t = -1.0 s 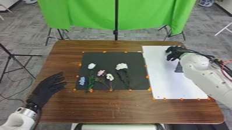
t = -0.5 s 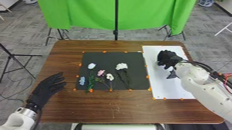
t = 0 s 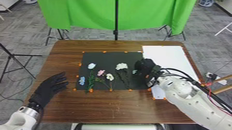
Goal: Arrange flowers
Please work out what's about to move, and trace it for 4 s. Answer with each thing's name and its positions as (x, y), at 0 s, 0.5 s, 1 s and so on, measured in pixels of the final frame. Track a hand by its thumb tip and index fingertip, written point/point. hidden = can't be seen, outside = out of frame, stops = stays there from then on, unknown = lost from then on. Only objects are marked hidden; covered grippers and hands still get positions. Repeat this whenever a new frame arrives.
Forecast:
round light blue flower: (136, 72) (134, 71) (132, 71) stops
left hand: (66, 87)/(69, 83) (65, 87)/(67, 83) (64, 87)/(66, 82) (59, 83)/(61, 78) (57, 80)/(57, 74) (64, 78)/(63, 71) (69, 80)/(69, 74) (71, 79)/(71, 74) (72, 78)/(73, 73)
right hand: (137, 74)/(135, 68) (139, 69)/(135, 60) (140, 65)/(135, 53) (169, 49)/(170, 41) (175, 62)/(178, 56) (168, 70)/(171, 64) (162, 72)/(163, 67) (162, 71)/(163, 66) (163, 70)/(164, 65)

